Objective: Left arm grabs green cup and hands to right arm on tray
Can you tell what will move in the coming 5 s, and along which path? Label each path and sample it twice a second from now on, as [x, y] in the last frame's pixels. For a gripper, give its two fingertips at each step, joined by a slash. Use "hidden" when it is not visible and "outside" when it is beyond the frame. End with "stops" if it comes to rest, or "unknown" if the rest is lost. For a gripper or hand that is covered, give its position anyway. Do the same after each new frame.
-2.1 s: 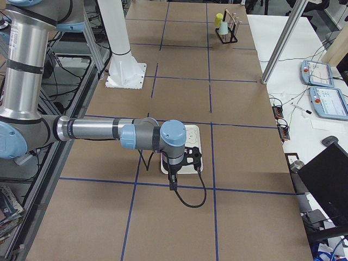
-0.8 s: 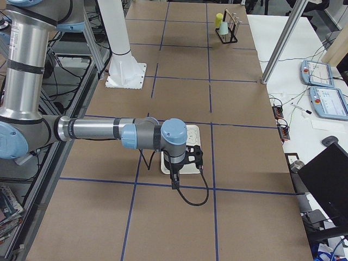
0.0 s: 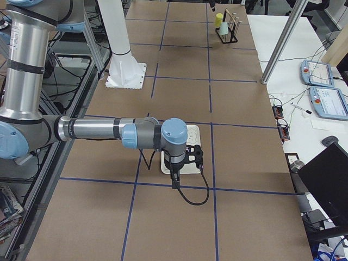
robot's left gripper: [213, 10]/[213, 15] [220, 15]/[221, 20] [224, 19]/[224, 23] [223, 22]/[224, 27] [223, 25]/[223, 30] [222, 25]/[223, 30] [222, 28]/[222, 33] stops

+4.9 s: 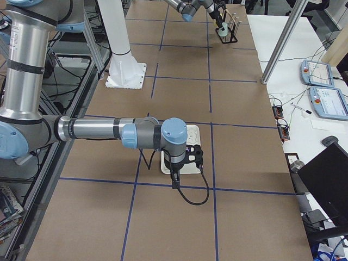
pale green cup: [223, 29] [223, 29] [223, 29] [223, 26] [222, 20] [221, 14] [216, 18] [210, 24] [204, 29] [198, 34] [192, 37]
robot's left gripper: [223, 28]/[223, 34] [223, 29]/[223, 34] [223, 29]/[223, 34] [224, 29]/[224, 33] [224, 27]/[224, 31] [222, 15]/[222, 19] [220, 6]/[221, 10] [213, 18]/[215, 19] [205, 31]/[208, 30] [199, 39]/[202, 36] [193, 44]/[196, 39]
robot's right gripper: [173, 167]/[175, 186] [173, 167]/[175, 186] [173, 167]/[175, 186] [173, 167]/[175, 186] [173, 167]/[175, 186] [174, 166]/[175, 185] [176, 162]/[178, 181] [180, 140]/[183, 158] [188, 119]/[190, 137] [197, 98]/[198, 116] [197, 75]/[198, 92]

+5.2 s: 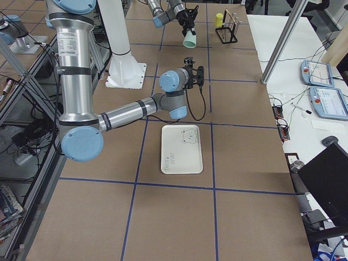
pale green cup: [190, 39] [186, 40] [182, 42] [179, 43] [177, 45] [176, 46] stops
robot's left gripper: [192, 44]/[194, 38] [187, 44]/[189, 37] [183, 47]/[185, 39] [179, 49]/[181, 41] [177, 51]/[180, 43] stops
robot's right gripper: [194, 65]/[194, 81] [181, 51]/[182, 66] [176, 44]/[175, 57] [175, 40]/[174, 54] [174, 40]/[173, 53] [173, 39]/[173, 53] [174, 38]/[173, 51] [174, 39]/[173, 51] [174, 41]/[174, 47] stops

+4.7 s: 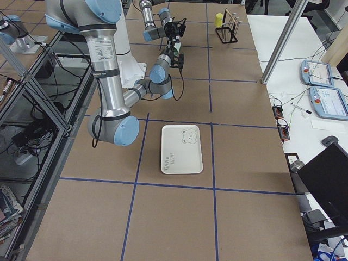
pale green cup: [175, 47] [175, 47] [175, 47] [175, 47] [175, 47] [175, 47] hidden hidden [200, 85] [198, 94] [195, 111]
robot's left gripper: [175, 53]/[178, 45] [175, 53]/[178, 45] [175, 53]/[178, 45] [175, 53]/[178, 44] [175, 54]/[179, 43] [179, 54]/[183, 43] [192, 54]/[196, 45] [201, 53]/[204, 50] [204, 37]/[205, 41] [201, 16]/[198, 22] [198, 2]/[195, 7]
robot's right gripper: [174, 42]/[174, 47] [174, 43]/[174, 47] [174, 43]/[173, 47] [173, 45]/[173, 46] [173, 45]/[173, 45] [173, 44]/[173, 45] [177, 50]/[177, 51] [191, 63]/[191, 64] [199, 74]/[199, 74] [199, 91]/[200, 91] [195, 117]/[195, 118]

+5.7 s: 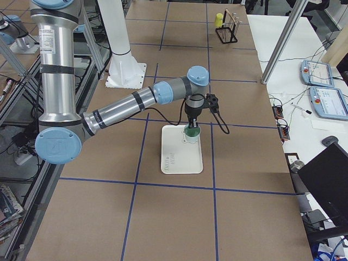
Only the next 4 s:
pale green cup: [192, 134] [189, 140] [186, 142] [183, 144] stops
robot's right gripper: [190, 127]/[190, 127] [188, 134]/[188, 135] [183, 136]/[183, 137] [182, 134]/[183, 139] [184, 128]/[187, 141] [175, 149]/[179, 165] [166, 160]/[168, 178] stops

